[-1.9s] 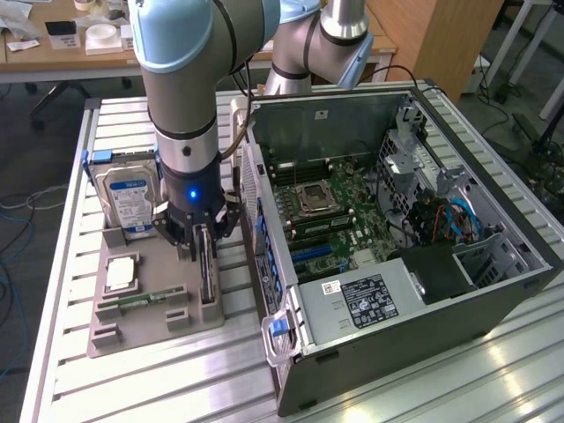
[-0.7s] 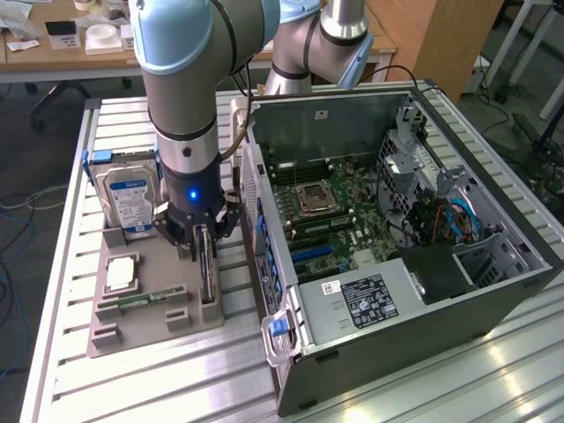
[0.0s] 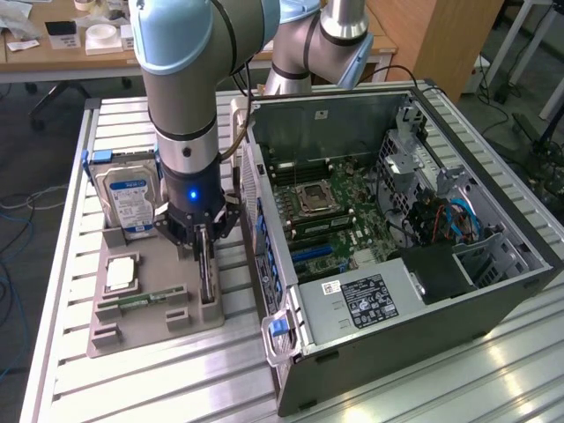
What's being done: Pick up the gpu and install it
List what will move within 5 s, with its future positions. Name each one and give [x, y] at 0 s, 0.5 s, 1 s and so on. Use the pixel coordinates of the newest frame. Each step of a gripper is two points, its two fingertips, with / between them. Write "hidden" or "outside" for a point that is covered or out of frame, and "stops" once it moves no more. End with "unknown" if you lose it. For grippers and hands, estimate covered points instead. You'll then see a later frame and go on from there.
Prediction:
graphics card: [205, 263] [205, 263] [205, 263] [205, 263] [205, 263] [205, 263] [205, 261] [205, 257] [204, 251] [203, 242] [202, 236]
black two-finger gripper: [196, 260]/[212, 257] [197, 260]/[212, 257] [197, 260]/[211, 257] [197, 260]/[211, 257] [197, 260]/[211, 257] [197, 260]/[211, 257] [197, 259]/[211, 256] [197, 255]/[211, 252] [196, 249]/[211, 246] [195, 240]/[209, 238] [195, 234]/[209, 233]

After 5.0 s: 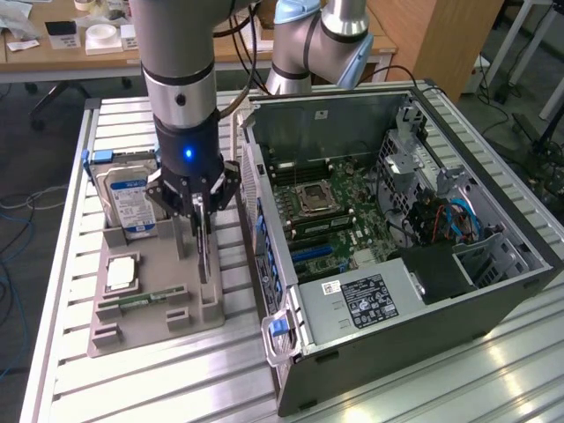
graphics card: [202, 236] [201, 228] [201, 221] [200, 215] [199, 209] [198, 203] [197, 195] [197, 187] [196, 179] [195, 173] [195, 168]
black two-finger gripper: [195, 234]/[209, 233] [194, 227]/[208, 225] [193, 220]/[208, 218] [192, 215]/[207, 213] [192, 210]/[207, 208] [191, 204]/[206, 202] [190, 196]/[206, 194] [189, 188]/[205, 186] [188, 180]/[205, 179] [187, 174]/[204, 172] [186, 168]/[204, 166]

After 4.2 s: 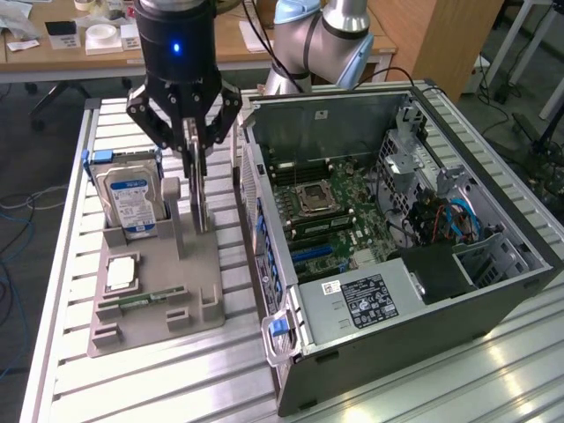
graphics card: [196, 176] [195, 171] [194, 166] [194, 161] [193, 156] [193, 153] [192, 150] [192, 150] [194, 149] [199, 148] [207, 147]
black two-finger gripper: [188, 177]/[204, 175] [187, 171]/[204, 170] [186, 166]/[204, 164] [185, 160]/[203, 158] [184, 154]/[203, 152] [184, 152]/[202, 150] [183, 148]/[202, 146] [183, 148]/[202, 146] [185, 148]/[204, 146] [190, 148]/[208, 146] [198, 146]/[216, 145]

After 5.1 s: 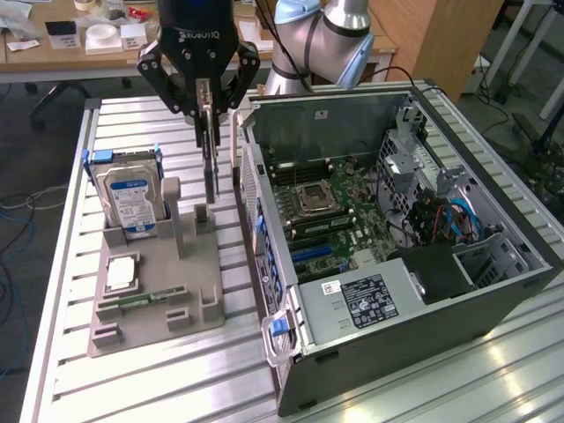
graphics card: [209, 146] [219, 145] [229, 144] [239, 143] [248, 142] [257, 141] [267, 140] [275, 139] [284, 138] [292, 137] [300, 137]
black two-finger gripper: [199, 146]/[218, 145] [209, 145]/[228, 143] [219, 144]/[238, 142] [229, 143]/[247, 141] [238, 142]/[256, 140] [248, 141]/[266, 139] [257, 139]/[275, 138] [266, 138]/[283, 137] [274, 138]/[291, 136] [282, 137]/[299, 135] [289, 136]/[306, 134]

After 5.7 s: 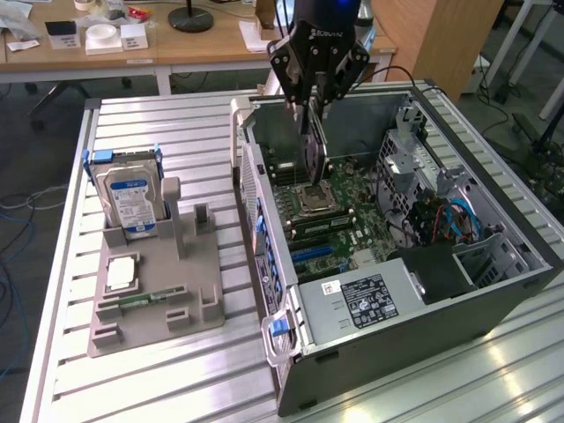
graphics card: [313, 135] [322, 134] [330, 133] [339, 132] [348, 132] [358, 130] [366, 130] [375, 130] [381, 129] [386, 128] [391, 128]
black two-finger gripper: [302, 134]/[319, 132] [312, 133]/[328, 131] [321, 132]/[337, 130] [330, 131]/[345, 129] [338, 130]/[354, 128] [347, 130]/[363, 128] [356, 129]/[371, 127] [364, 128]/[380, 126] [371, 127]/[386, 125] [377, 127]/[392, 125] [382, 126]/[397, 124]

